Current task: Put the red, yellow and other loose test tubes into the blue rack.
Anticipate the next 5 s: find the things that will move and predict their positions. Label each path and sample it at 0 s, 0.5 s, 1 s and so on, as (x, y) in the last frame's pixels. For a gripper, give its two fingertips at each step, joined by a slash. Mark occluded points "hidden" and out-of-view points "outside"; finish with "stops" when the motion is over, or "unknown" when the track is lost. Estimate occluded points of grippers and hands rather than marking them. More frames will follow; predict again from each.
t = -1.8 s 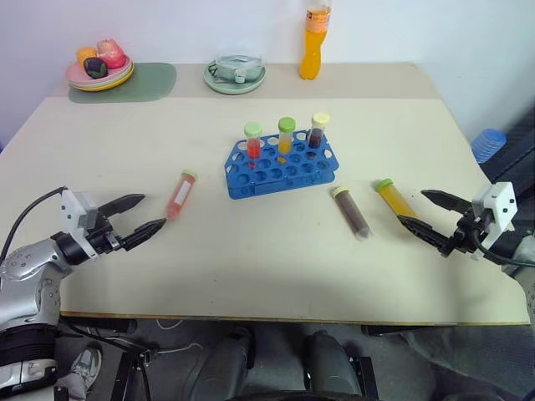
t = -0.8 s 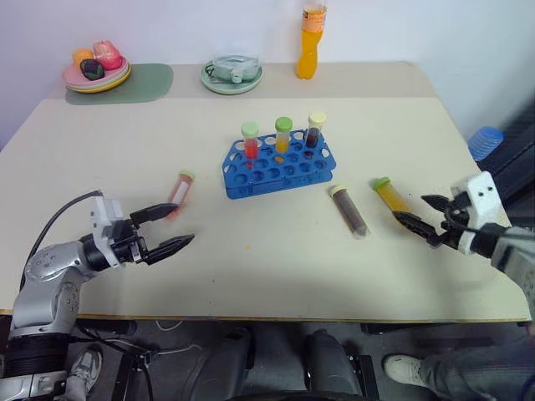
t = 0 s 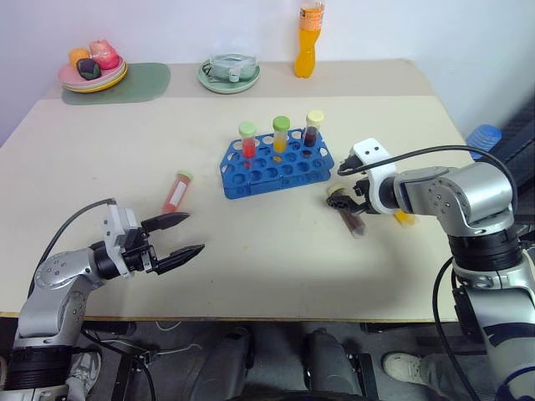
brown test tube with cream cap: (347, 211) (347, 211) (346, 210) (346, 210) (349, 207) (340, 203) (319, 173) (319, 124) (303, 138) (302, 138) (305, 142)
yellow test tube with green cap: (394, 201) (395, 201) (395, 201) (394, 200) (393, 199) (392, 199) (391, 198) (384, 195) (374, 192) stops
red test tube with light green cap: (176, 195) (176, 195) (176, 195) (175, 196) (174, 196) (174, 196) (172, 197) (166, 199) (159, 200) stops
blue test tube rack: (277, 165) (276, 165) (275, 164) (275, 164) (274, 164) (273, 164) (271, 164) (265, 164) (258, 165) stops
left gripper: (190, 215)/(205, 246) (192, 220)/(208, 250) (195, 223)/(210, 253) (197, 226)/(212, 256) (197, 229)/(213, 258) (197, 228)/(213, 258) (196, 218)/(213, 247) (194, 205)/(213, 230) (187, 211)/(205, 236) (178, 204)/(196, 231) (182, 182)/(200, 211)
right gripper: (326, 200)/(355, 185) (323, 200)/(352, 184) (328, 209)/(357, 191) (327, 208)/(356, 189) (329, 200)/(351, 186) (321, 198)/(334, 186) (304, 164)/(320, 155) (313, 104)/(337, 105) (296, 119)/(318, 122) (295, 119)/(317, 121) (298, 127)/(318, 128)

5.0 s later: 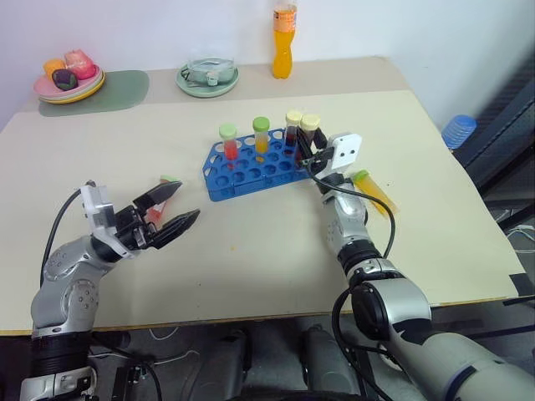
brown test tube with cream cap: (305, 142) (302, 151) (303, 153) (309, 153) (311, 153) (310, 153) (308, 152) (307, 152) (306, 152) (306, 152) (302, 152)
yellow test tube with green cap: (375, 192) (374, 192) (376, 193) (384, 195) (385, 195) (384, 195) (384, 194) (340, 209) (293, 189) (266, 143) (271, 142)
left gripper: (182, 182)/(200, 211) (189, 175)/(210, 202) (199, 171)/(218, 198) (206, 170)/(225, 197) (209, 172)/(226, 200) (210, 177)/(226, 205) (207, 184)/(222, 211) (197, 184)/(213, 208) (186, 183)/(204, 206) (176, 183)/(197, 203) (172, 184)/(194, 205)
right gripper: (298, 127)/(318, 128) (288, 130)/(322, 126) (299, 129)/(336, 113) (334, 165)/(363, 146) (352, 182)/(380, 166) (358, 189)/(386, 173) (364, 187)/(380, 175) (321, 206)/(334, 190) (276, 184)/(292, 170) (252, 132)/(275, 124) (258, 130)/(280, 124)

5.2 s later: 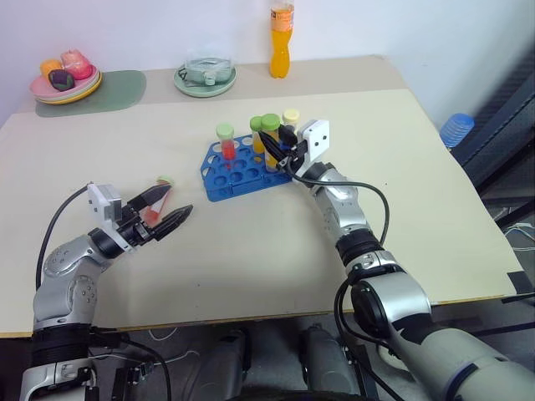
brown test tube with cream cap: (300, 152) (299, 153) (302, 152) (305, 151) (310, 148) (311, 148) (313, 149) (314, 148) stops
yellow test tube with green cap: (272, 143) (267, 146) (269, 150) (273, 154) (279, 159) (280, 159) (283, 160) (284, 159) stops
red test tube with light green cap: (158, 201) (158, 201) (160, 201) (161, 201) (163, 200) (163, 200) (165, 200) (165, 198) (168, 198) (174, 190) (196, 151)
blue test tube rack: (257, 165) (257, 165) (259, 165) (261, 164) (267, 165) (267, 165) (269, 165) (270, 165) stops
left gripper: (171, 185)/(193, 206) (171, 183)/(193, 203) (171, 182)/(194, 202) (171, 182)/(195, 202) (172, 181)/(196, 201) (150, 165)/(179, 175) (141, 162)/(172, 166) (159, 172)/(179, 179) (160, 180)/(191, 183) (168, 173)/(185, 177) (187, 126)/(208, 131)
right gripper: (259, 131)/(281, 125) (252, 134)/(275, 129) (254, 140)/(278, 131) (257, 147)/(283, 134) (258, 154)/(288, 133) (284, 177)/(308, 150) (314, 190)/(332, 156) (314, 179)/(332, 139) (311, 173)/(331, 132) (311, 172)/(332, 131) (319, 175)/(339, 135)

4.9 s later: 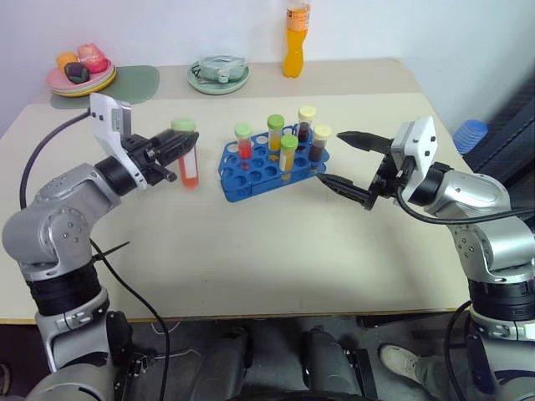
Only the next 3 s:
red test tube with light green cap: (187, 154) (232, 140) (250, 150) (260, 155) (259, 160) (257, 166) (256, 169)
left gripper: (177, 129)/(199, 134) (224, 114)/(247, 123) (244, 130)/(265, 136) (254, 134)/(274, 140) (238, 142)/(263, 156) (221, 149)/(251, 171) (204, 157)/(234, 180)
right gripper: (317, 175)/(337, 134) (326, 175)/(349, 139) (336, 172)/(364, 134) (348, 175)/(377, 139) (347, 181)/(375, 147) (347, 188)/(374, 155) (347, 195)/(371, 164)

